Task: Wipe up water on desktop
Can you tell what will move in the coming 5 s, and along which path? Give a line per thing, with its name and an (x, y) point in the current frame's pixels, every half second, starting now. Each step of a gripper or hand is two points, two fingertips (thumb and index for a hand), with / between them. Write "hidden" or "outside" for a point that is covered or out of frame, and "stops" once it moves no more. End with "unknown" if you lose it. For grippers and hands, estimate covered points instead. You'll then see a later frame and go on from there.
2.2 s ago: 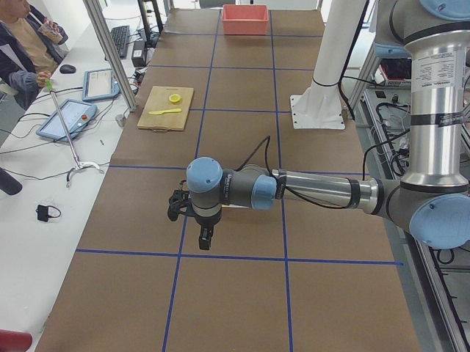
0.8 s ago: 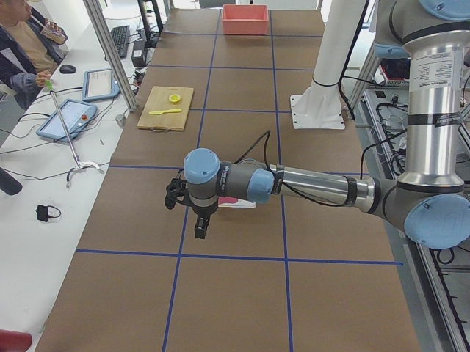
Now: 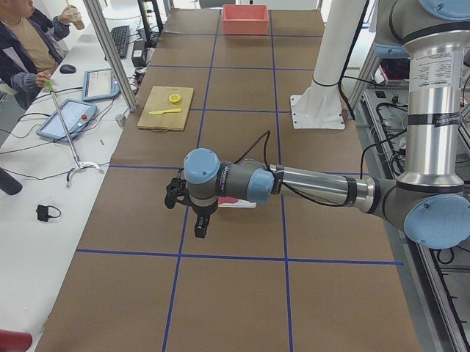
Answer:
hand on the left: (48, 74)/(50, 78) (48, 74)/(50, 78) (48, 74)/(51, 78) (50, 74)/(53, 78) (54, 74)/(58, 78) (58, 75)/(63, 79) stops
hand on the right: (73, 12)/(79, 13) (79, 13)/(84, 13) (84, 14)/(89, 12) (86, 20)/(91, 18) (84, 32)/(90, 30) (82, 44)/(89, 43) (81, 48)/(88, 47) stops
robot's left gripper: (203, 233)/(210, 208) (205, 229)/(212, 204) (205, 213)/(209, 189) (207, 196)/(210, 174) (209, 188)/(212, 168) (207, 188)/(211, 168) (211, 193)/(213, 174) (214, 187)/(215, 173) (215, 185)/(215, 177) (215, 186)/(216, 178) (216, 184)/(216, 181)

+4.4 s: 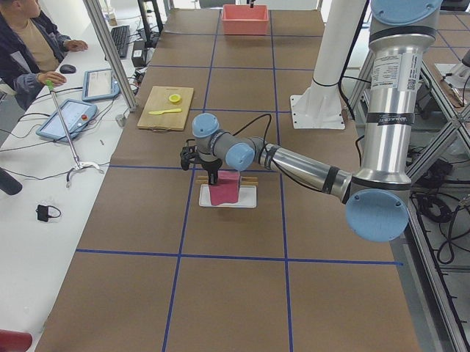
pink cloth: (225, 188) (225, 188) (224, 186) (222, 177) (214, 147) (211, 118) (216, 101) (220, 84) (222, 73) stops
robot's left gripper: (215, 186)/(216, 178) (216, 185)/(216, 179) (216, 181)/(216, 181) (217, 171)/(217, 171) (210, 137)/(210, 137) (205, 101)/(205, 101) (212, 75)/(212, 75) (217, 65)/(217, 65) (217, 59)/(217, 59) stops
robot's right gripper: (260, 14)/(257, 11) (260, 14)/(257, 11) (260, 14)/(257, 11) (260, 14)/(257, 11) (257, 14)/(253, 11) (245, 19)/(241, 16) (235, 31)/(231, 28) (236, 43)/(231, 41) (239, 55)/(233, 54) (244, 63)/(236, 60) (247, 67)/(239, 63)

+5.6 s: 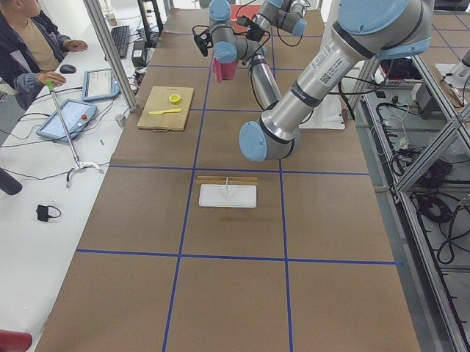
pink cloth: (224, 68) (225, 68) (227, 68) (229, 68) (229, 68) (231, 70) (232, 73) (237, 81) (240, 83) (238, 74) (237, 65)
robot's left gripper: (220, 57)/(220, 57) (222, 57)/(221, 57) (223, 56)/(223, 56) (225, 56)/(225, 56) (226, 56)/(226, 56) (227, 57)/(226, 54) (219, 65)/(210, 48) (213, 71)/(204, 54) (214, 74)/(205, 56) (213, 78)/(205, 61) (205, 97)/(199, 79)
robot's right gripper: (245, 66)/(237, 62) (240, 64)/(234, 58) (241, 65)/(235, 59) (239, 65)/(235, 62) (237, 64)/(236, 64) (236, 63)/(236, 63) (238, 70)/(238, 69) (246, 86)/(246, 85) (248, 80)/(248, 79) (249, 57)/(249, 56) (246, 56)/(246, 55)

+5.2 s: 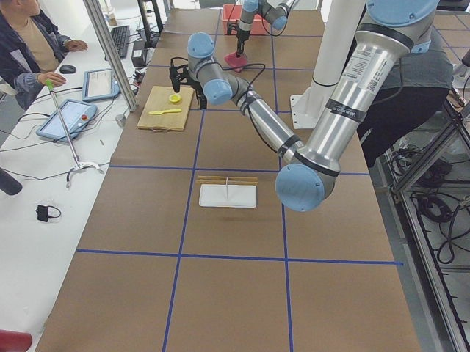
pink cloth: (236, 62) (240, 69) (244, 77) (244, 64) (245, 59) (249, 73) (245, 60) (240, 46) (240, 30) (241, 12) (243, 6)
robot's left gripper: (201, 110)/(197, 90) (187, 151)/(190, 130) (178, 185)/(185, 163) (177, 196)/(184, 174) (179, 210)/(186, 188) (178, 217)/(186, 194) (179, 218)/(187, 195) (181, 220)/(188, 197) (188, 228)/(194, 204) (192, 233)/(198, 209) (193, 233)/(199, 209)
robot's right gripper: (244, 63)/(244, 62) (253, 83)/(253, 83) (255, 85)/(255, 85) (250, 56)/(250, 55) (250, 53)/(250, 52) (257, 79)/(257, 79) (259, 85)/(260, 84) (248, 49)/(249, 49) (243, 25)/(243, 25) (247, 8)/(246, 8) (255, 2)/(254, 2)

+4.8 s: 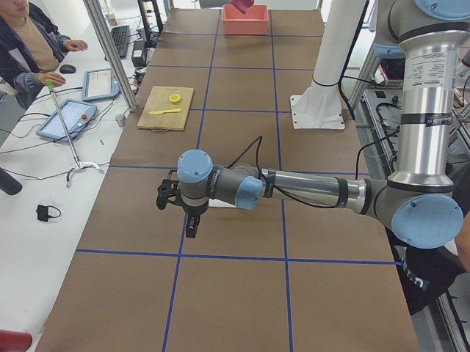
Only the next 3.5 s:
pink cloth: (242, 3) (244, 9) (245, 15) (246, 20) stops
hand on the left: (60, 76)/(66, 80) (60, 76)/(67, 80) (61, 76)/(68, 80) (61, 75)/(68, 79) (57, 72)/(61, 76) (55, 71)/(59, 75) stops
hand on the right: (79, 49)/(88, 46) (80, 47)/(88, 44) (81, 44)/(89, 42) (80, 44)/(87, 41) (70, 49)/(77, 43) outside outside outside
robot's left gripper: (193, 233)/(199, 209) (193, 233)/(199, 209) (192, 230)/(198, 206) (192, 228)/(198, 204) (192, 230)/(198, 206) (197, 242)/(204, 217) (200, 236)/(207, 210) (200, 235)/(207, 210)

